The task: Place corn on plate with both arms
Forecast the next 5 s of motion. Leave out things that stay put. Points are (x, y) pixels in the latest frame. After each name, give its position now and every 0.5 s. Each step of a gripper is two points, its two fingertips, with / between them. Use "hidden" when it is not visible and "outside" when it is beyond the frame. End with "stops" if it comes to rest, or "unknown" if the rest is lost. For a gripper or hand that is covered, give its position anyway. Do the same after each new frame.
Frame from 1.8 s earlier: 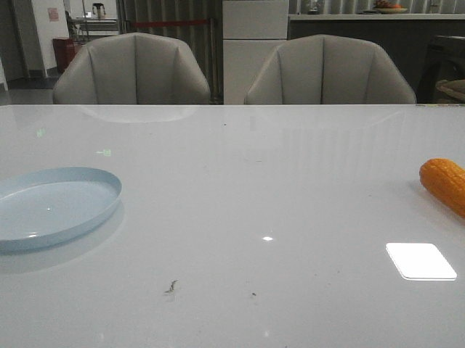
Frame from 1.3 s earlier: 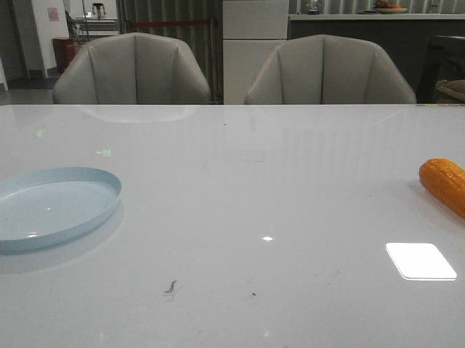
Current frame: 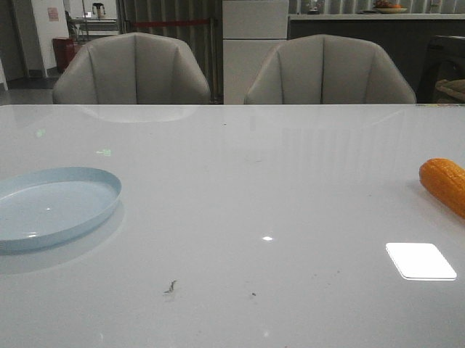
light blue plate: (42, 208) (42, 208) (42, 208) (42, 208) (42, 208) (42, 208) (56, 196) (70, 185) (138, 172) (217, 160) (237, 184)
robot's left gripper: outside outside outside outside outside outside outside outside/(1, 190) (64, 153)/(72, 149) (153, 160)/(162, 156) (173, 171)/(181, 168)

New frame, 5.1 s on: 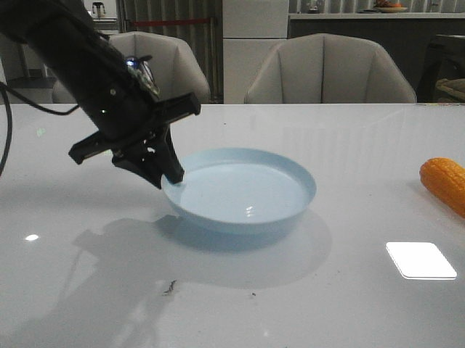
light blue plate: (238, 190) (238, 214) stops
orange corn cob: (456, 189) (456, 189) (456, 189) (456, 189) (456, 189) (456, 189) (456, 189) (454, 185) (384, 168) (272, 143) (244, 194)
robot's left gripper: (172, 185)/(180, 182) (166, 212)/(184, 205) (148, 119)/(168, 114) outside outside outside outside outside outside outside outside
robot's right gripper: outside outside outside outside outside outside (449, 165)/outside (433, 205)/outside (394, 139)/(427, 140) (250, 139)/(281, 135) (221, 218)/(252, 209)

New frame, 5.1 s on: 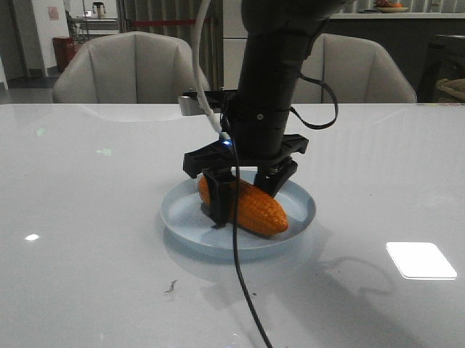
robot's right gripper: (220, 223)/(253, 213) (195, 143)/(232, 138) outside outside outside outside stops

